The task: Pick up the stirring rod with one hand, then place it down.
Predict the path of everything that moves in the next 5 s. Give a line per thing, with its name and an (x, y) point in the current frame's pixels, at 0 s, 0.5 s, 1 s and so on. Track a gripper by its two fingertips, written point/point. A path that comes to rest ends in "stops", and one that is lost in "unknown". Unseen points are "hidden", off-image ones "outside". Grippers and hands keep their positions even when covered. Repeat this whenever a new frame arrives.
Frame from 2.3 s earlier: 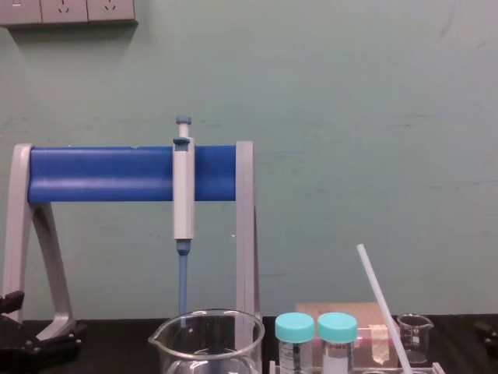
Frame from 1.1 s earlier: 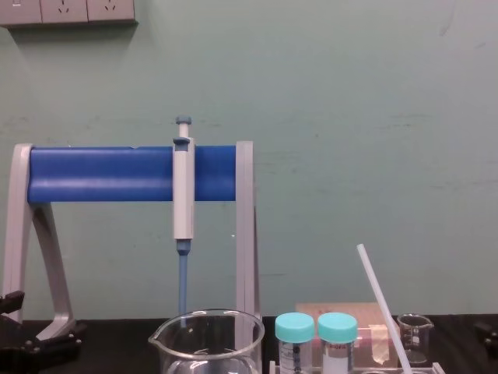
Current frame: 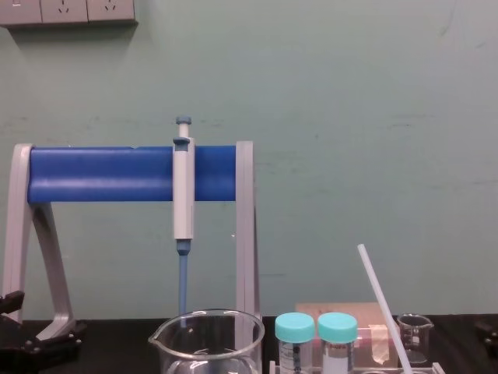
white stirring rod: (398, 345) (398, 345) (398, 345) (398, 345) (398, 345) (398, 345) (398, 345) (398, 345) (399, 345) (403, 339) (396, 314)
right black gripper: (479, 330)/(496, 312) (448, 297)/(486, 280) (396, 270)/(451, 253) (363, 283)/(417, 269) (347, 296)/(400, 282) (341, 291)/(394, 277) (343, 289)/(390, 277) (347, 288)/(385, 277) (360, 284)/(375, 279) (364, 278)/(371, 276) (358, 250)/(366, 248)

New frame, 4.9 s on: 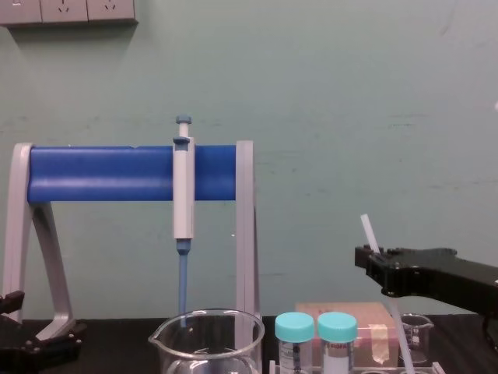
white stirring rod: (397, 320) (401, 256) (417, 188) (426, 166) (429, 168) (428, 167) (426, 167) (426, 170) (426, 172) stops
right black gripper: (359, 257)/(366, 255) (368, 192)/(376, 189) (389, 122)/(398, 120) (400, 100)/(410, 97) (402, 101)/(412, 98) (401, 100)/(411, 98) (399, 101)/(409, 98) (398, 103)/(408, 100) (397, 105)/(407, 103) stops

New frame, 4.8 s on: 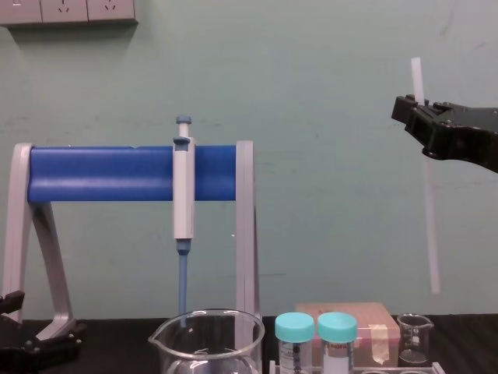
white stirring rod: (426, 175) (425, 176) (429, 181) (423, 226) (416, 255) (410, 277) (404, 299) (402, 314) (401, 327) (400, 337) (398, 342)
right black gripper: (397, 108)/(407, 106) (395, 109)/(405, 107) (402, 111)/(412, 109) (393, 156)/(403, 154) (385, 184)/(394, 183) (379, 206)/(387, 204) (372, 229)/(380, 226) (370, 245)/(378, 243) (368, 260)/(376, 258) (363, 269)/(377, 265) (354, 269)/(381, 261)

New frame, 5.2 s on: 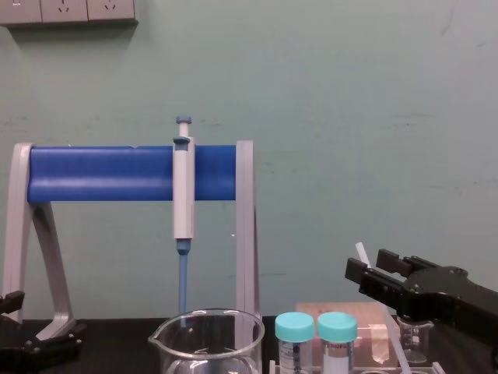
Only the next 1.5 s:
right black gripper: (350, 269)/(382, 259) (342, 271)/(391, 257) (386, 271)/(435, 257) (431, 272)/(480, 258)

